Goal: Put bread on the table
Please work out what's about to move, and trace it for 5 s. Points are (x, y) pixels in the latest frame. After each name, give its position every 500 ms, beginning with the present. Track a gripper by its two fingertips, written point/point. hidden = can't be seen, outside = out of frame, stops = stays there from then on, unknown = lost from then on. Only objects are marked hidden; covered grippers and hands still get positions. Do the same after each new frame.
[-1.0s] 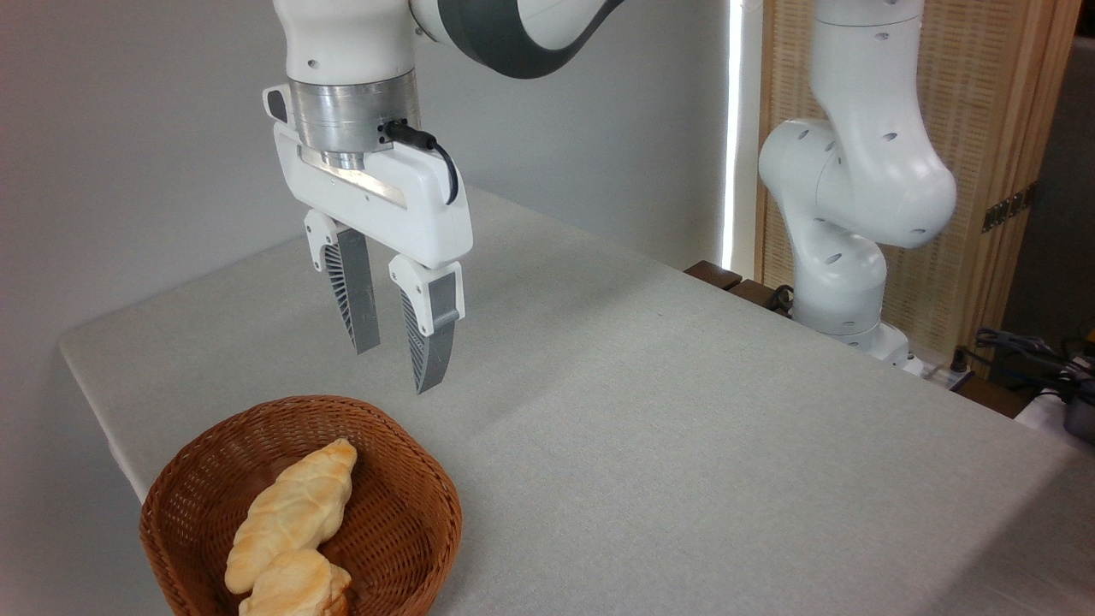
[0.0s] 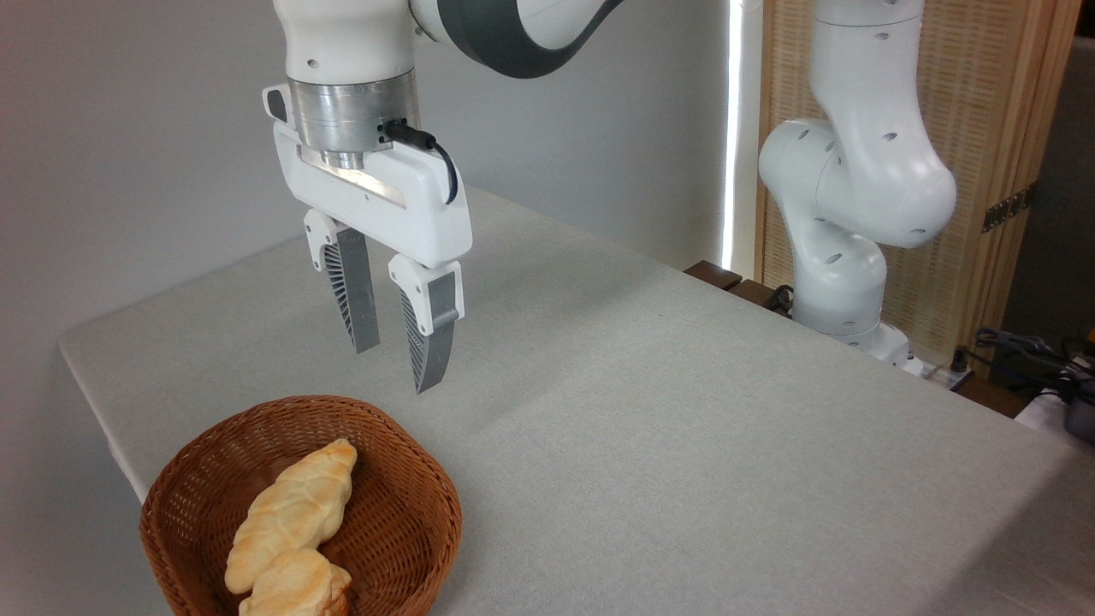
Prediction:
round golden bread roll: (294, 597) (294, 597) (294, 597) (294, 597) (294, 597) (294, 597) (294, 597) (292, 597) (302, 585) (357, 523) (413, 462)
robot gripper: (368, 349)/(428, 388) (368, 349)/(428, 388) (368, 349)/(428, 388) (368, 349)/(428, 388) (356, 361)/(414, 402) (318, 429)/(379, 477) (271, 524)/(336, 579) (260, 569)/(325, 614) (274, 560)/(337, 603) (332, 500)/(387, 537) (391, 440)/(437, 472)

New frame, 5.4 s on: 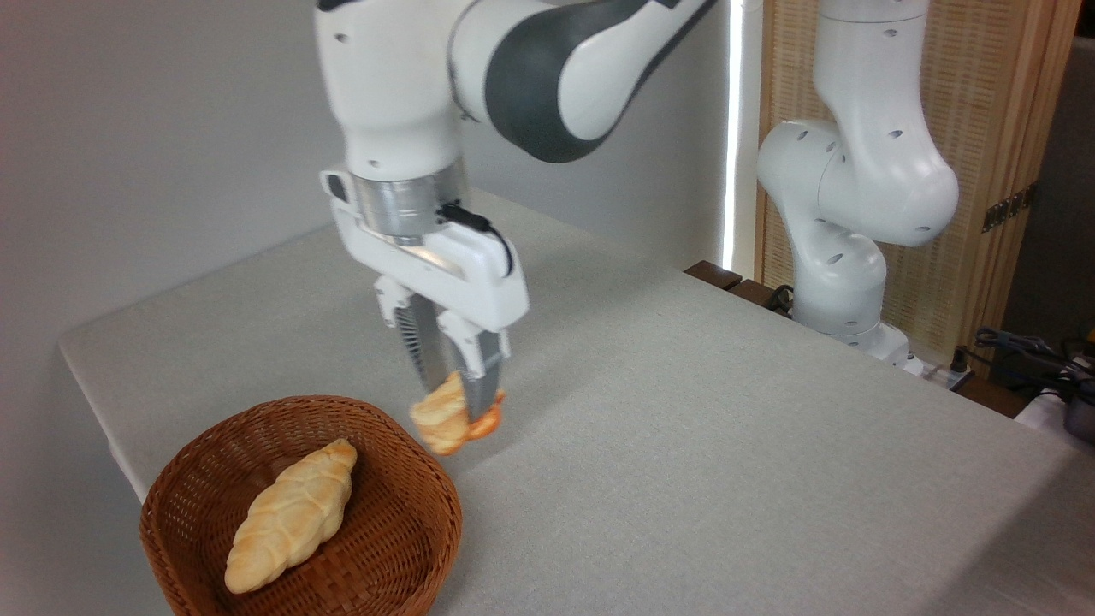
round golden bread roll: (457, 412) (495, 413) (505, 426) (512, 433) stops
robot gripper: (438, 392)/(477, 419) (455, 379)/(499, 409) (424, 362)/(477, 399) (407, 362)/(468, 403) (412, 385)/(477, 426) stops

